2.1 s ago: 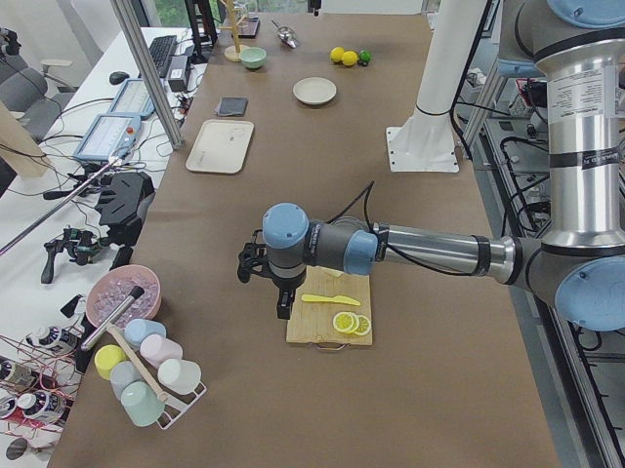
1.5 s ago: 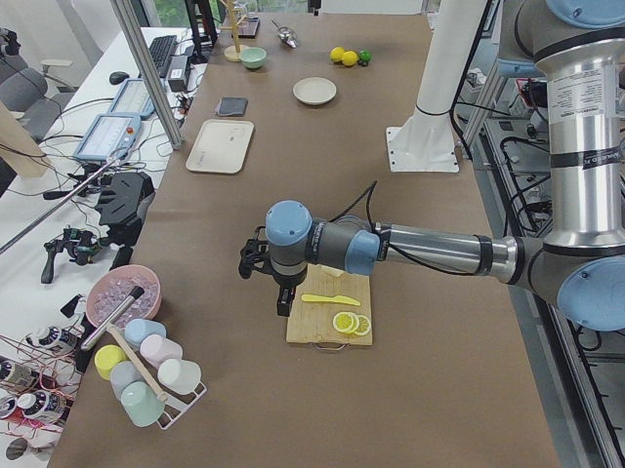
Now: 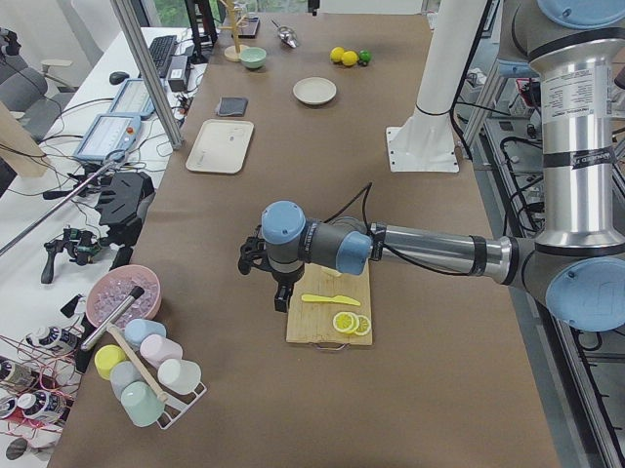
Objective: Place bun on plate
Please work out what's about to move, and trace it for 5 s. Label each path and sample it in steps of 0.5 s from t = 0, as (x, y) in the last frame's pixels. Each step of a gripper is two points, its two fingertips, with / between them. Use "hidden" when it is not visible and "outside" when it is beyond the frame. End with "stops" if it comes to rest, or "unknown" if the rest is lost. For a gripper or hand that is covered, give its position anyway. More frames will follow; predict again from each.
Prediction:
robot's right gripper: (316, 13)/(312, 5) (317, 14)/(312, 6) (316, 14)/(312, 7) (316, 14)/(312, 7) (317, 15)/(313, 8) (319, 15)/(314, 8) (318, 15)/(314, 9) (319, 16)/(315, 10) (316, 23)/(313, 16) (307, 45)/(306, 38) (308, 71)/(308, 65)

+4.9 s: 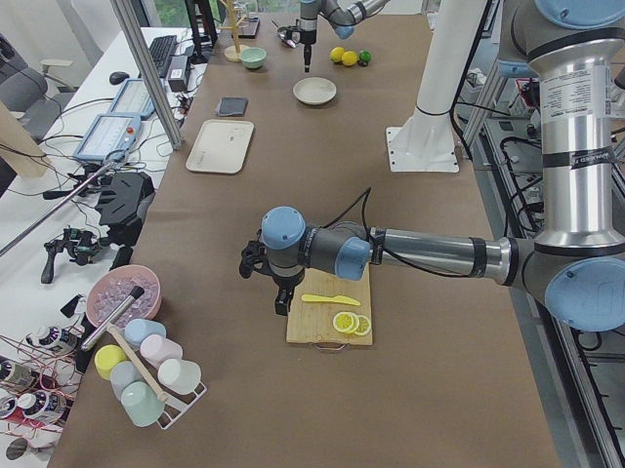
round cream plate: (314, 91) (314, 91) (315, 92) (316, 104) (318, 115) (320, 127) (324, 136) (326, 142) stops
small pale bun: hidden hidden hidden hidden hidden hidden hidden (333, 267) (333, 267) (332, 262) (329, 247)
robot's left gripper: (286, 310)/(295, 279) (286, 310)/(295, 280) (286, 311)/(295, 280) (287, 313)/(296, 282) (289, 308)/(296, 277) (313, 298)/(317, 270) (323, 286)/(327, 260) (329, 278)/(336, 255) (330, 275)/(336, 255) (330, 271)/(334, 260) (325, 251)/(328, 244)
robot's right gripper: (308, 69)/(308, 63) (311, 79)/(311, 73) (313, 82)/(313, 79) (313, 82)/(313, 82) (314, 101)/(314, 100) (326, 119)/(326, 119) (327, 125)/(327, 125) (326, 128)/(326, 127) (323, 129)/(325, 126) (322, 127)/(324, 121) (311, 119)/(315, 113)

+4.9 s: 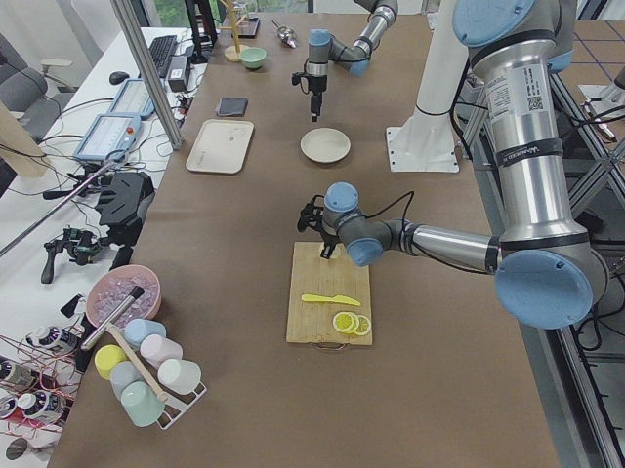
small pale bun: (329, 252) (326, 205) (323, 161) (326, 154) (328, 147) stops
robot's left gripper: (327, 255)/(330, 248) (319, 207)/(322, 200) (323, 164)/(324, 158) (330, 146)/(330, 140) (329, 147)/(329, 140) (328, 149)/(328, 141) (327, 150)/(327, 139) (312, 152)/(313, 136) (261, 200)/(270, 181) (234, 296)/(251, 268) (263, 327)/(278, 296)
robot's right gripper: (313, 121)/(317, 115) (295, 93)/(298, 87) (295, 66)/(296, 61) (301, 61)/(301, 55) (302, 61)/(302, 55) (302, 62)/(302, 56) (302, 62)/(302, 56) (300, 55)/(300, 49) (299, 30)/(296, 22) (300, 24)/(297, 16) (301, 24)/(298, 16)

